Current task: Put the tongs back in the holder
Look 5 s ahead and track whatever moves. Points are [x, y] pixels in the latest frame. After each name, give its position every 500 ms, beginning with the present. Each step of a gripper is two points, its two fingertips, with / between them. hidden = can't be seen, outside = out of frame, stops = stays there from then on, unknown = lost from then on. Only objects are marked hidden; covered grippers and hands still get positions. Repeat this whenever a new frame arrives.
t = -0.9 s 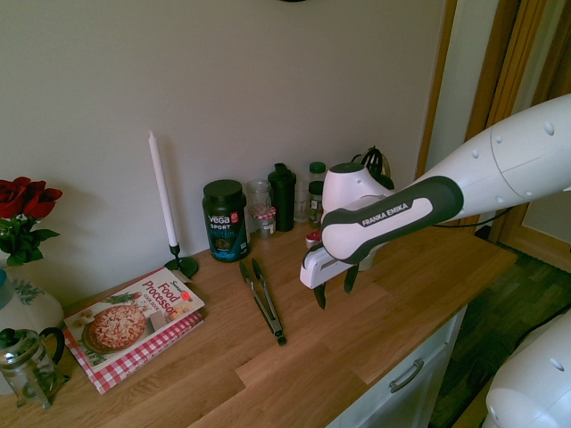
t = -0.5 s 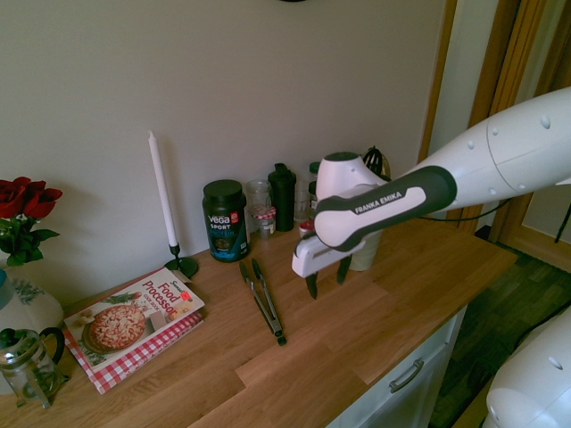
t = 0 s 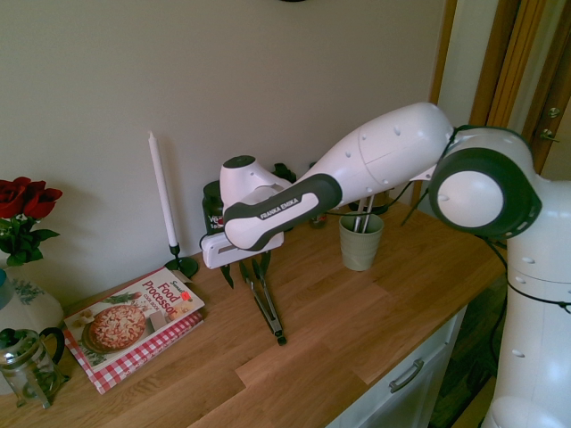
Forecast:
black and silver tongs: [263, 300] [263, 300] [263, 300] [262, 301] [261, 302] [275, 272] [303, 208] [339, 179] [357, 186] [355, 203] [355, 218]
robot gripper: [233, 288]/[263, 277] [230, 294]/[259, 283] [235, 295]/[256, 287] [242, 295]/[253, 291] [246, 294]/[253, 291] [261, 262]/[268, 259] [292, 195]/[299, 192] [331, 167]/[338, 164] [351, 176]/[358, 173] [349, 193]/[356, 190] [348, 209]/[355, 206]

